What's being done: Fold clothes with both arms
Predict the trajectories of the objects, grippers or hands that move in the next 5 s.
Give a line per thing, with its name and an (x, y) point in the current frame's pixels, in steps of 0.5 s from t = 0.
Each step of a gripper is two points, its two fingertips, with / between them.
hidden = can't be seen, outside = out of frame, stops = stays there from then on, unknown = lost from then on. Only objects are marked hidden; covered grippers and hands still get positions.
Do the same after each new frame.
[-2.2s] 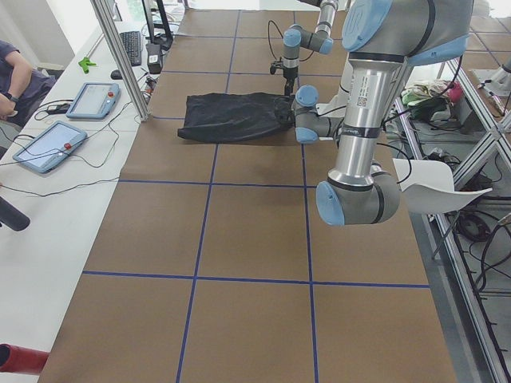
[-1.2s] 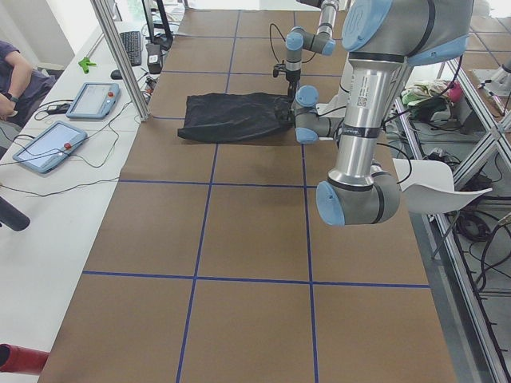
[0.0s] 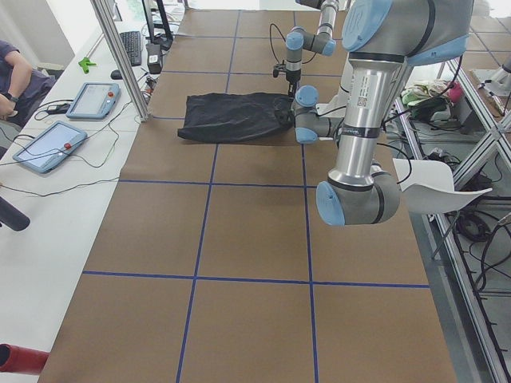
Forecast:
black garment: (236, 117) (236, 117) (240, 117) (247, 117) (254, 117) (257, 117) (250, 117) (242, 118) (237, 119) (235, 120) (233, 121)
robot's left gripper: (293, 122)/(292, 122) (293, 122)/(292, 122) (292, 120)/(292, 120) (294, 119)/(294, 119) (305, 121)/(305, 121) (316, 111)/(316, 111) (293, 93)/(293, 93) (254, 96)/(254, 95) (226, 114)/(226, 114) (214, 124)/(214, 123) (208, 124)/(208, 123)
robot's right gripper: (293, 101)/(294, 99) (293, 101)/(293, 100) (292, 100)/(292, 99) (297, 96)/(297, 96) (308, 89)/(308, 88) (310, 81)/(310, 81) (286, 72)/(286, 72) (253, 68)/(254, 68) (233, 79)/(233, 78) (226, 82)/(226, 82) (224, 84)/(224, 84)

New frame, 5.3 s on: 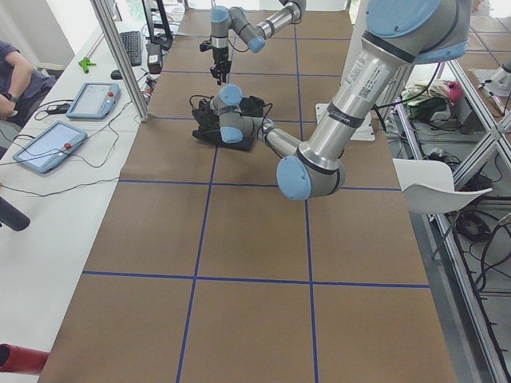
robot's left gripper: (208, 123)/(203, 116) (198, 126)/(187, 108) (205, 141)/(196, 122) (215, 148)/(208, 128) stops
robot's right gripper: (221, 84)/(225, 82) (216, 83)/(226, 77) (228, 101)/(235, 93) (249, 118)/(248, 108) (258, 123)/(255, 115) (256, 121)/(254, 116) (255, 121)/(254, 117) (255, 123)/(254, 119) stops

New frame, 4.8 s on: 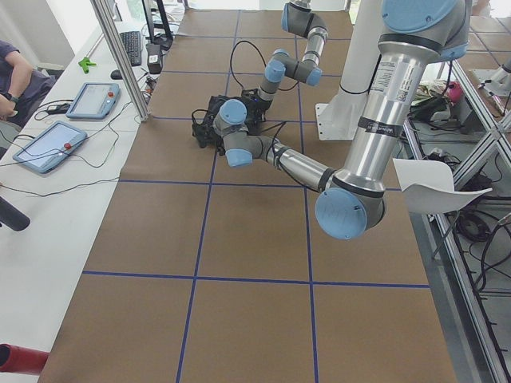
robot's left gripper: (217, 150)/(209, 130) (217, 149)/(209, 129) (216, 146)/(209, 127) (216, 141)/(207, 122) (215, 138)/(207, 119) (215, 137)/(206, 118) (211, 136)/(205, 115) (192, 152)/(194, 131) (173, 173)/(180, 153) (170, 204)/(180, 181) (176, 234)/(185, 209)
robot's right gripper: (255, 124)/(254, 121) (252, 119)/(252, 119) (239, 103)/(239, 103) (221, 92)/(221, 92) (214, 89)/(214, 88) (210, 91)/(210, 85) (211, 81)/(211, 68) (225, 52)/(224, 41) (229, 23)/(227, 14) (236, 7)/outside (243, 7)/(241, 1)

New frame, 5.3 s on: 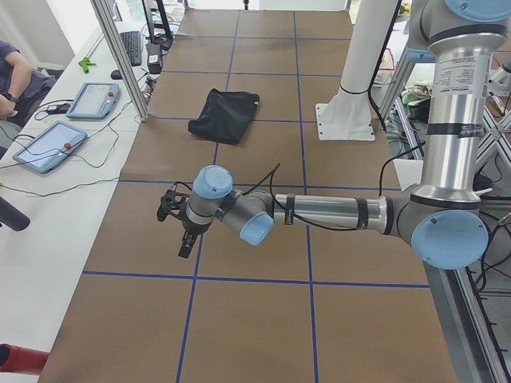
robot's left gripper: (183, 251)/(192, 226) (200, 273)/(213, 248) (211, 279)/(220, 252) (213, 277)/(222, 249) (212, 275)/(221, 247) (212, 273)/(220, 245) stops
robot's right gripper: (247, 9)/(246, 2) (255, 10)/(254, 5) (256, 10)/(255, 4) (258, 10)/(257, 5) (257, 2)/outside (260, 0)/outside stops

